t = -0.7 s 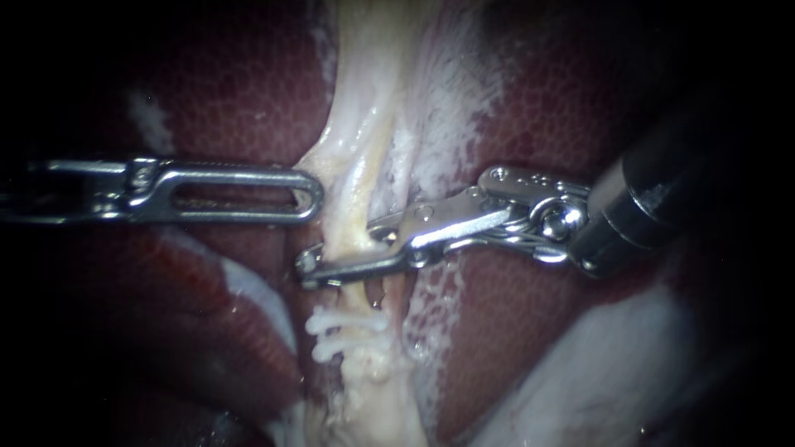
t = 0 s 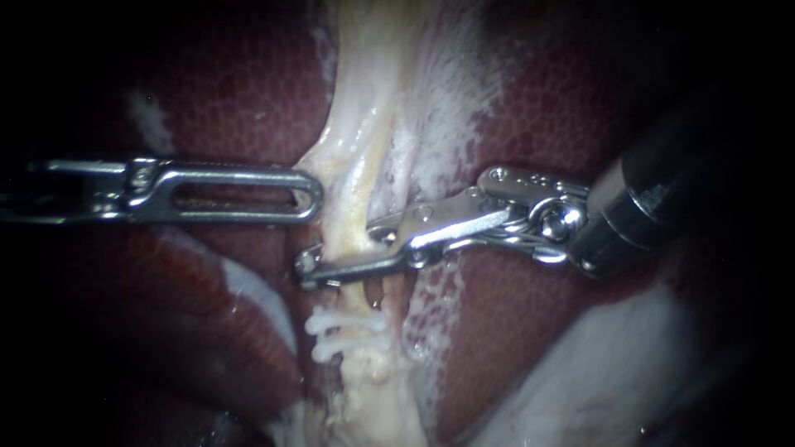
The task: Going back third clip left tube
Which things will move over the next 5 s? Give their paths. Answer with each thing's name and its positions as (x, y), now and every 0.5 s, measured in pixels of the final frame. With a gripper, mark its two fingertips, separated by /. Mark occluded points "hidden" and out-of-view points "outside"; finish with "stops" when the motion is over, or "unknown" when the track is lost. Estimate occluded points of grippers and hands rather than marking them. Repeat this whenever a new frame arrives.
right gripper: (302, 258)/(304, 284) (304, 251)/(316, 302) (306, 244)/(327, 319) (311, 242)/(334, 321) (317, 241)/(340, 318) (363, 238)/(386, 313) (426, 226)/(449, 302) (499, 189)/(523, 273) (503, 173)/(523, 261) (498, 183)/(516, 272) (494, 190)/(511, 282)

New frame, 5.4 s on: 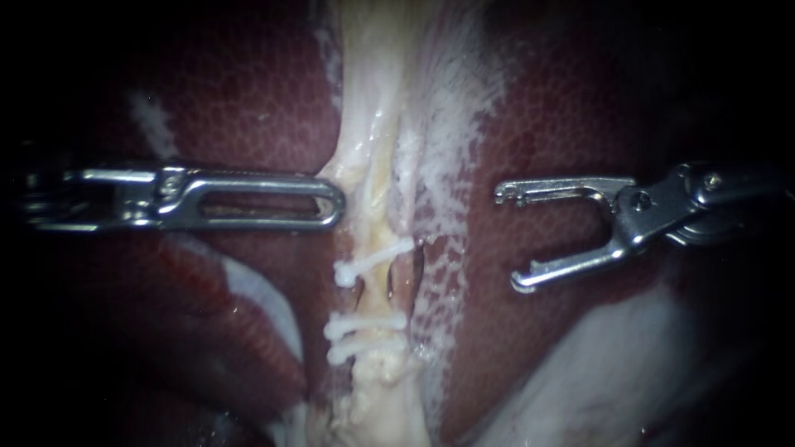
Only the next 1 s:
left gripper: (344, 204)/(337, 197) (361, 201)/(354, 195) (369, 201)/(361, 195)

